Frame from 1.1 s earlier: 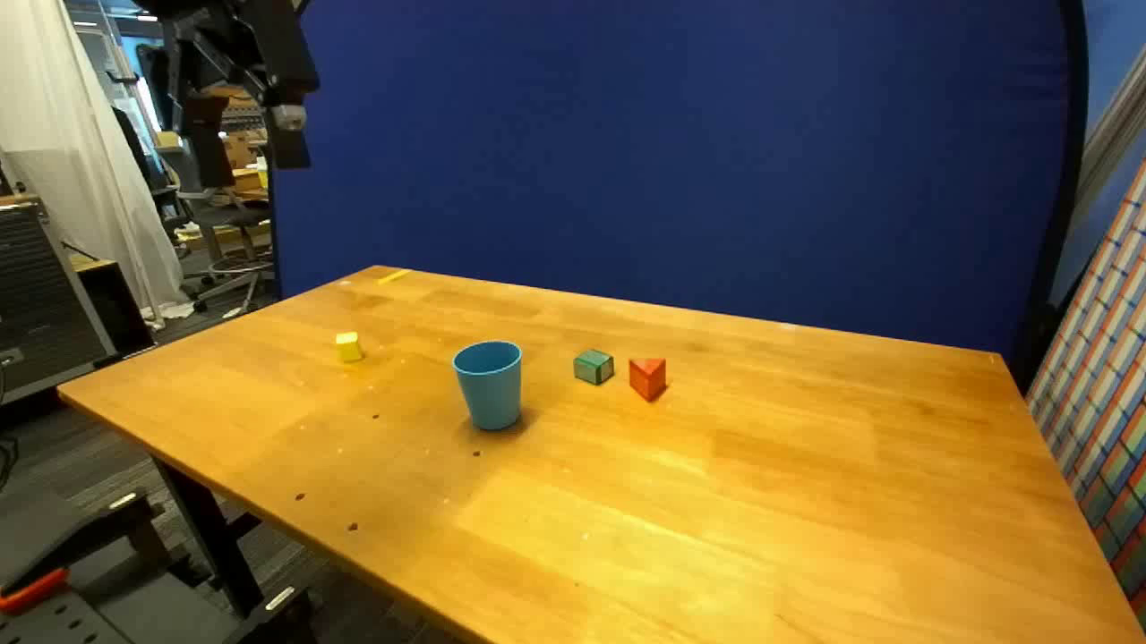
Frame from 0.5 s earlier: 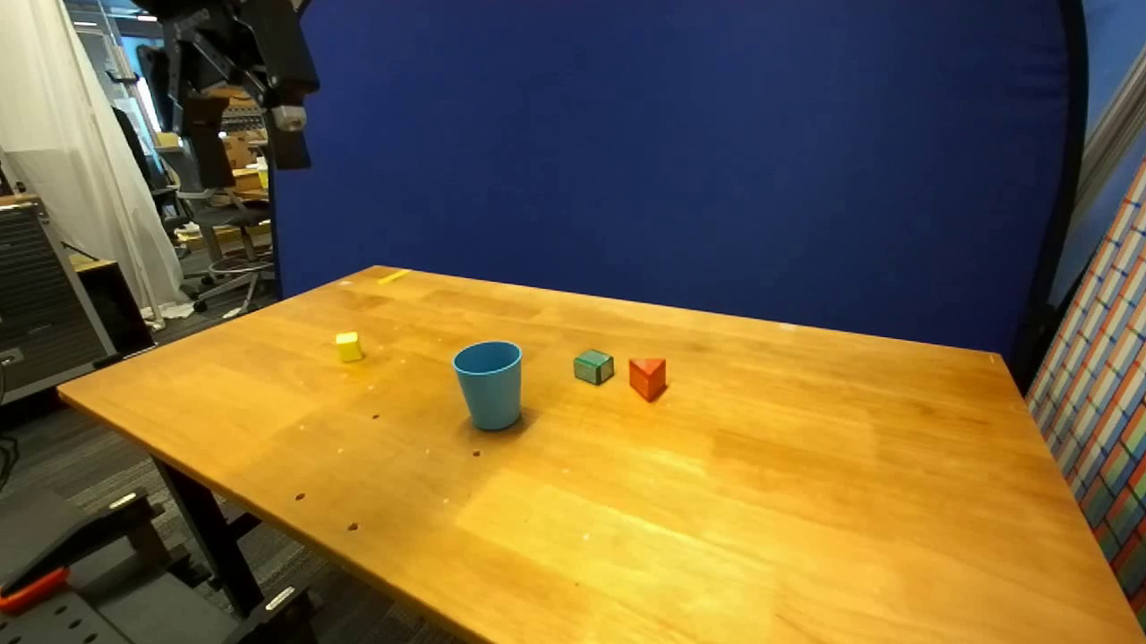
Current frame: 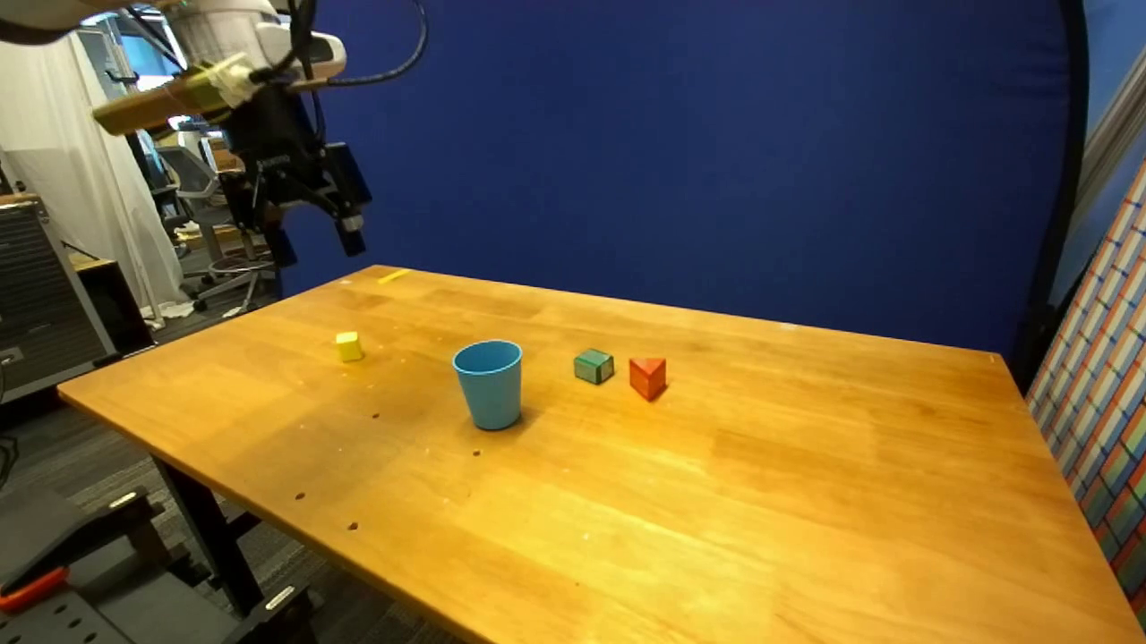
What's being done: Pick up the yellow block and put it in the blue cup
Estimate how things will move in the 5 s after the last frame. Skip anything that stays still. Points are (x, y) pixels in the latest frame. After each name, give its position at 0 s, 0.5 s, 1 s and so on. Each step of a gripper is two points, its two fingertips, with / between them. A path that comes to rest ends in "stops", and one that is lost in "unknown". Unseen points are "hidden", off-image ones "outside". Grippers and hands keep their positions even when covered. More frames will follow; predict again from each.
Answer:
yellow block: (349, 347) (349, 347) (342, 346) (324, 343) (306, 340) (272, 343) (258, 347) (258, 347) (258, 347) (258, 347) (321, 330)
gripper: (356, 255)/(292, 266) (387, 322)/(327, 327) (415, 346)/(360, 351) (413, 336)/(359, 339) (372, 331)/(317, 333) (330, 323)/(273, 327) (307, 313)/(249, 318) (297, 329)/(237, 331) (271, 351)/(209, 351) (270, 357)/(224, 358) (334, 341)/(311, 345)

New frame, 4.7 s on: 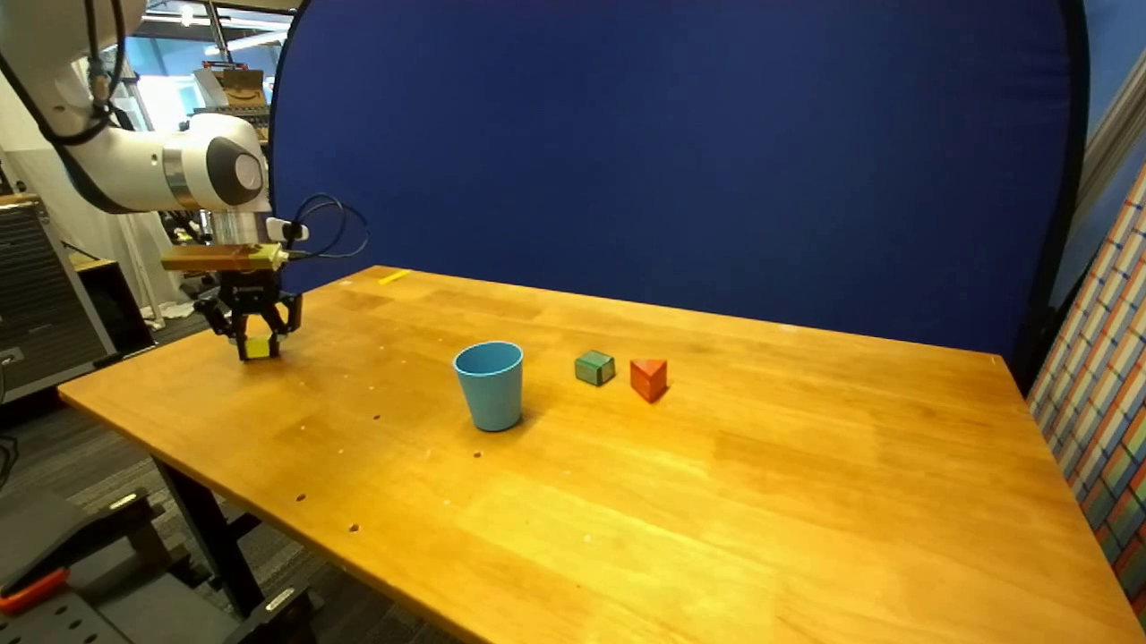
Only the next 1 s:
yellow block: (258, 347) (375, 315) (451, 294)
gripper: (277, 355)/(248, 357) (393, 324)/(370, 329) (483, 291)/(461, 298)

